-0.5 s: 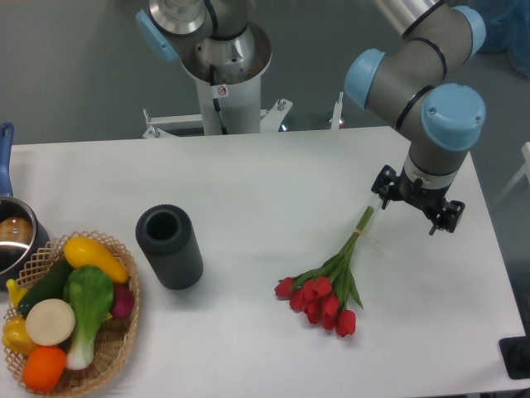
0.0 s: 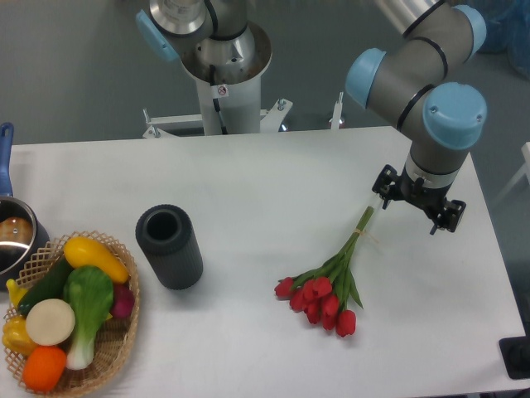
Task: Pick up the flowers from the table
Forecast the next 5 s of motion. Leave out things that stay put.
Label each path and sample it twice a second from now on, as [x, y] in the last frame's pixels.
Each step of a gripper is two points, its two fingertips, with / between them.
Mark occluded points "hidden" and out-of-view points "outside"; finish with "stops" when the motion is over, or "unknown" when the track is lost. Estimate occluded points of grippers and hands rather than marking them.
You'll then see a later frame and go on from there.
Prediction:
red tulip bouquet: [330, 285] [330, 285] [330, 285] [330, 285] [330, 285] [330, 285] [330, 285] [330, 285] [330, 285] [340, 286] [357, 285]
gripper: [431, 229]/[388, 206] [421, 233]/[379, 211] [413, 232]/[372, 211] [412, 235]/[371, 214] [402, 244]/[362, 222] [404, 244]/[363, 222] [393, 263]/[350, 243] [369, 272]/[329, 250] [365, 278]/[326, 257] [344, 273]/[343, 273] [368, 267]/[368, 267]

